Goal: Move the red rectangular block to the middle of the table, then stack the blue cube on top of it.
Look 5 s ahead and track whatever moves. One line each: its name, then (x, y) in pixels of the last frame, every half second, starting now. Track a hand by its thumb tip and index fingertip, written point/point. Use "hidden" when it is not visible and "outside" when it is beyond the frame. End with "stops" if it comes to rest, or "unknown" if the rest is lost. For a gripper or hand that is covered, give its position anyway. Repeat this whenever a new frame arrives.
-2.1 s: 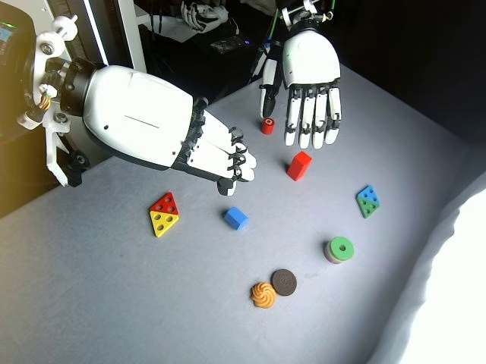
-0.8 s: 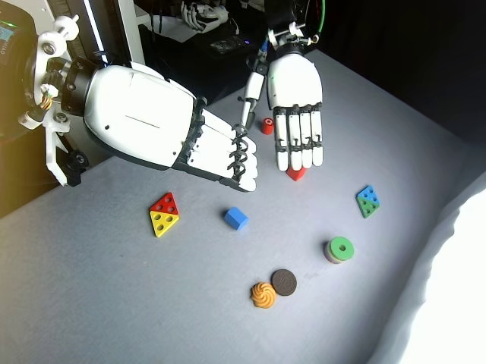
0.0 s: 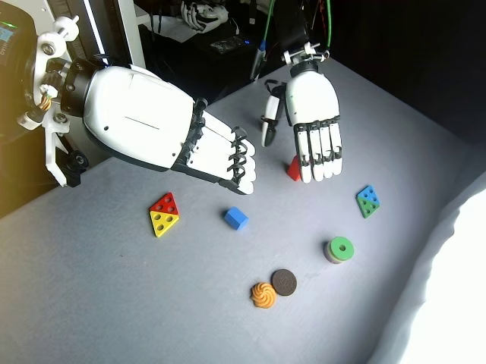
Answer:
red rectangular block: (299, 166) (299, 166) (299, 166) (298, 166) (298, 165) (298, 165) (297, 165) (295, 161) (299, 162) (286, 165) (278, 170)
left robot hand: (207, 124)/(251, 149) (207, 126)/(250, 150) (207, 126)/(250, 150) (206, 126)/(249, 150) (206, 127)/(248, 151) (206, 127)/(248, 151) (205, 127)/(248, 151) (205, 127)/(247, 151) (205, 127)/(247, 151) (205, 127)/(248, 152) (201, 131)/(243, 156)
right robot hand: (266, 145)/(307, 180) (267, 148)/(304, 184) (270, 155)/(307, 186) (274, 156)/(309, 184) (278, 157)/(310, 182) (280, 158)/(311, 180) (283, 159)/(308, 181) (288, 158)/(304, 174) (292, 159)/(308, 176) (279, 162)/(295, 180) (270, 167)/(287, 184)

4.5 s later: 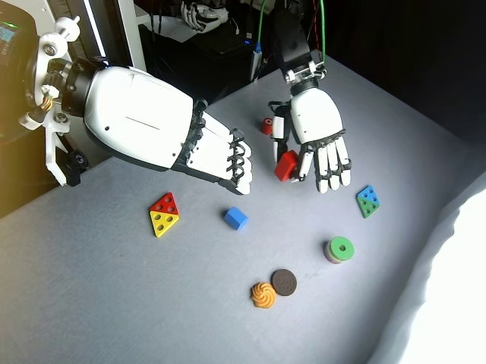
red rectangular block: (286, 165) (278, 170) (269, 175) (264, 178) (269, 181) stops
left robot hand: (205, 127)/(248, 152) (201, 131)/(243, 156) (197, 135)/(238, 160) (196, 140)/(236, 165) (203, 139)/(244, 165) (199, 151)/(241, 191) (190, 168)/(242, 223) (191, 165)/(245, 216) (183, 173)/(233, 224) (219, 161)/(267, 224) (220, 176)/(269, 226)
right robot hand: (279, 162)/(295, 180) (270, 167)/(287, 184) (262, 171)/(279, 188) (256, 174)/(274, 192) (261, 177)/(279, 194) (259, 176)/(278, 193) (258, 177)/(278, 194) (254, 180)/(280, 201) (248, 177)/(285, 201) (254, 171)/(311, 201) (271, 159)/(331, 182)

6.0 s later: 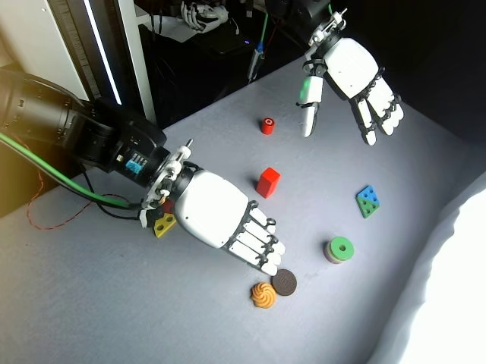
left robot hand: (222, 206)/(272, 229) (222, 211)/(263, 226) (223, 214)/(254, 227) (225, 215)/(248, 226) (226, 214)/(248, 224) (228, 212)/(249, 222) (245, 193)/(269, 204) (272, 164)/(297, 174) (266, 153)/(291, 161) (262, 157)/(287, 164) (258, 161)/(283, 167)
right robot hand: (306, 135)/(371, 143) (310, 133)/(374, 139) (312, 132)/(375, 137) (314, 131)/(378, 136) (315, 131)/(379, 136) (317, 131)/(379, 136) (319, 130)/(381, 135) stops

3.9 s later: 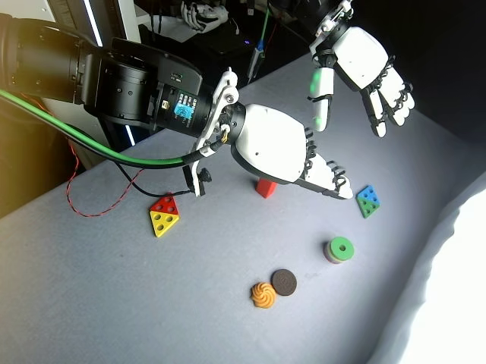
left robot hand: (267, 152)/(292, 161) (263, 156)/(287, 164) (259, 160)/(283, 166) (256, 172)/(282, 170) (257, 172)/(284, 169) (257, 171)/(285, 170) stops

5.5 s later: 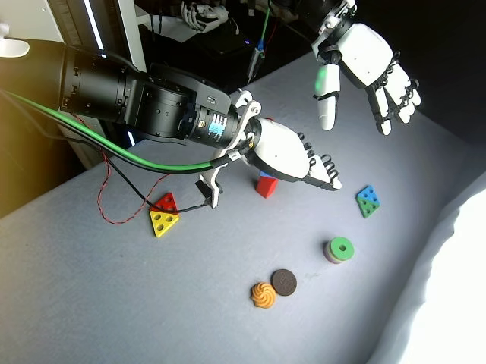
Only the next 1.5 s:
left robot hand: (251, 165)/(290, 167) (257, 155)/(323, 144) (262, 152)/(320, 171) (224, 155)/(289, 192)
right robot hand: (327, 128)/(386, 133) (328, 127)/(388, 132) (328, 127)/(405, 127) (330, 127)/(403, 127)

